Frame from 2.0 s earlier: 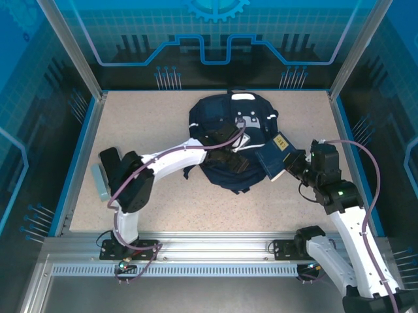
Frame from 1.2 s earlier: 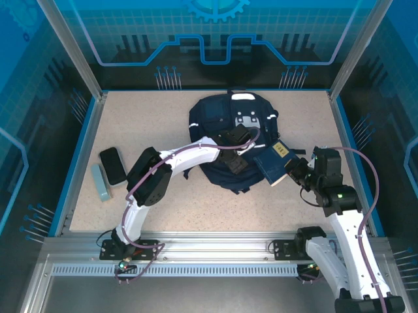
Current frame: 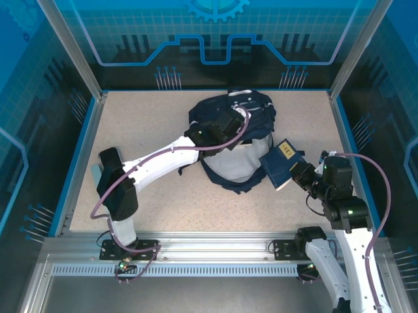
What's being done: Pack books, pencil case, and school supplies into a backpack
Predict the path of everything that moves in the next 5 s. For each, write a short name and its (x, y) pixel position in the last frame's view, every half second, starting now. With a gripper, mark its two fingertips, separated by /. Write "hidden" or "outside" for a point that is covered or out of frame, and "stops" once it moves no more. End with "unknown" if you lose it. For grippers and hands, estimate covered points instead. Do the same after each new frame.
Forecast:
dark blue book with yellow label: (282, 164) (267, 155) (252, 146) (241, 140) (233, 136) (233, 136) hidden hidden hidden hidden hidden
left gripper: (241, 142)/(238, 145) (241, 141)/(238, 145) (242, 141)/(238, 145) (240, 139)/(237, 144) (238, 137)/(235, 142) (238, 135)/(235, 141) (246, 134)/(243, 147) (215, 146)/(213, 160) (203, 153)/(202, 167) (205, 156)/(204, 164) (205, 158)/(204, 161)
right gripper: (291, 171)/(293, 168) (276, 163)/(279, 160) (262, 155)/(264, 152) (252, 150)/(254, 147) (244, 148)/(246, 143) (257, 161)/(251, 147) (274, 170)/(277, 159) (256, 170)/(250, 160) (251, 168)/(241, 157) (252, 160)/(243, 148) (252, 153)/(244, 143)

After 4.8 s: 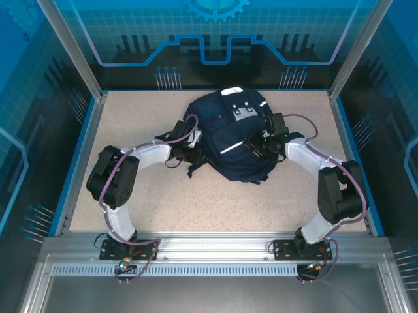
left gripper: (206, 158)/(204, 161) (205, 157)/(204, 160) (203, 157)/(202, 160) (205, 162)/(204, 165) (210, 173)/(209, 175) (227, 173)/(226, 177) (221, 155)/(221, 168) (192, 153)/(196, 164) (189, 154)/(193, 165) (196, 155)/(196, 168) (203, 156)/(199, 171)
right gripper: (252, 153)/(244, 142) (252, 153)/(244, 143) (253, 156)/(244, 145) (247, 169)/(237, 159) (240, 171)/(230, 162) (248, 168)/(239, 159) (242, 171)/(240, 161) (217, 172)/(214, 161) (213, 168)/(209, 161) (214, 169)/(210, 162) (215, 171)/(212, 163)

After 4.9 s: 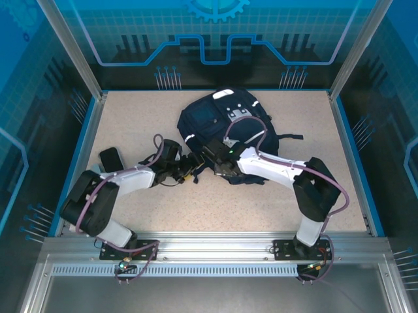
navy blue backpack: (228, 134) (228, 134) (228, 134) (228, 134) (228, 135) (225, 136) (219, 136) (213, 136) stops
left gripper: (202, 156)/(199, 171) (206, 156)/(201, 169) (208, 157)/(203, 168) (208, 160)/(205, 166) (205, 160)/(203, 163) (193, 152)/(192, 155) (184, 152)/(181, 160) (176, 154)/(169, 167) (180, 159)/(173, 173) (183, 160)/(176, 174) (183, 164)/(180, 171)
right gripper: (215, 171)/(212, 163) (217, 171)/(214, 164) (218, 171)/(216, 166) (218, 170)/(216, 166) (222, 170)/(220, 166) (231, 170)/(229, 166) (216, 168)/(216, 162) (196, 165)/(197, 156) (190, 169)/(192, 158) (191, 171)/(191, 161) (198, 172)/(198, 165)

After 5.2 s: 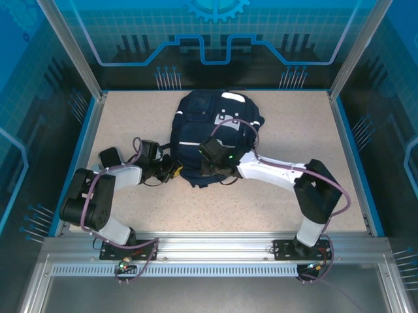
left gripper: (183, 166)/(181, 170) (180, 162)/(178, 166) (179, 157)/(172, 169) (184, 158)/(177, 171) (190, 161)/(183, 173) (191, 165)/(187, 172) (191, 168)/(189, 172) (188, 168)/(185, 172) (184, 168)/(182, 172) (183, 166)/(182, 171) (194, 157)/(195, 166)
right gripper: (202, 173)/(201, 167) (221, 172)/(221, 166) (208, 181)/(206, 171) (202, 183)/(201, 172) (202, 182)/(201, 173) (205, 182)/(204, 175) (209, 180)/(208, 176) (221, 171)/(220, 167) (233, 163)/(232, 159) (243, 156)/(243, 151) (247, 153)/(247, 141)

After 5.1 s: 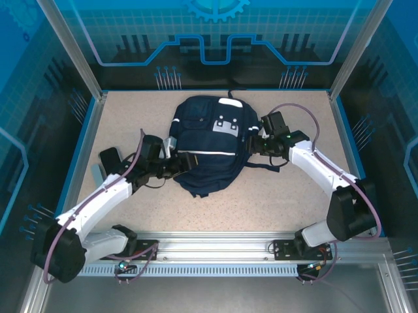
left gripper: (196, 155)/(197, 165) (214, 132)/(215, 145) (213, 133)/(214, 147) (212, 134)/(212, 148) (218, 133)/(217, 141) (220, 134)/(220, 137) stops
right gripper: (248, 152)/(248, 139) (240, 142)/(241, 130) (240, 139)/(241, 128) (240, 137)/(240, 127) (243, 142)/(243, 133) (242, 152)/(241, 143) (242, 153)/(239, 142) (238, 151)/(234, 140) (238, 149)/(234, 140) (240, 149)/(235, 141) (241, 148)/(237, 142)

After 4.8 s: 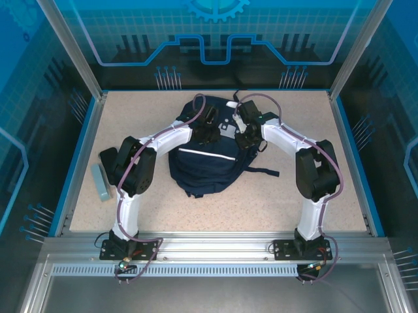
navy blue backpack: (212, 144) (212, 144) (212, 144) (208, 144) (203, 144) (198, 144) (196, 143) (195, 142) stops
left gripper: (220, 134)/(219, 138) (219, 134)/(218, 138) (218, 134)/(217, 138) (212, 134)/(212, 138) (202, 135)/(202, 139) (193, 137)/(192, 140) (189, 136)/(188, 140) stops
right gripper: (240, 148)/(236, 141) (241, 149)/(238, 144) (244, 146)/(241, 141) (241, 147)/(238, 142) (232, 152)/(229, 147) (224, 156)/(221, 152) (224, 158)/(219, 150) (226, 158)/(220, 147) (222, 157)/(218, 151) (222, 156)/(220, 152) (225, 155)/(222, 151)

